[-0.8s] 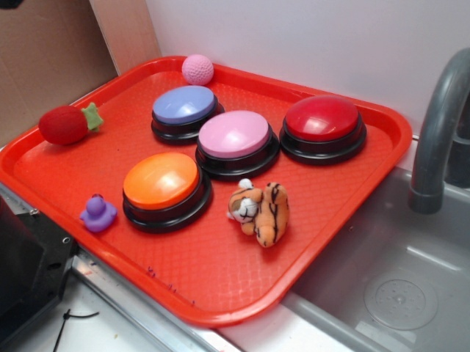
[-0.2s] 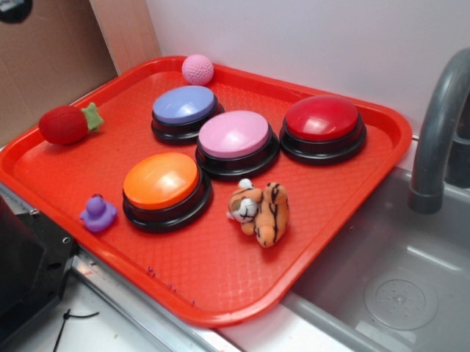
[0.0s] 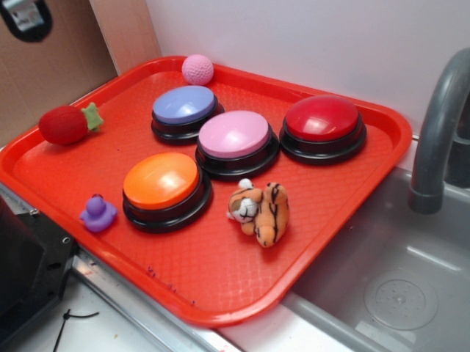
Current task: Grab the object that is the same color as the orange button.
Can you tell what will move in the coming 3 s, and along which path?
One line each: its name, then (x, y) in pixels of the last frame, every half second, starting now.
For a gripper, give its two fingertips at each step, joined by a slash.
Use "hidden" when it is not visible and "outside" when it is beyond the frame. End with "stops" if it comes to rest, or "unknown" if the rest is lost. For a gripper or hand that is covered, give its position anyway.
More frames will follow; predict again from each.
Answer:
orange plush tiger: (260, 213) (260, 213) (260, 213) (260, 213) (260, 213) (231, 176) (153, 83)
robot's right gripper: (31, 7)/(40, 29) (152, 57)/(124, 94) (224, 125)/(185, 171) (255, 183)/(223, 229) (261, 206)/(238, 247) (225, 168)/(217, 200) (138, 82)/(153, 97)

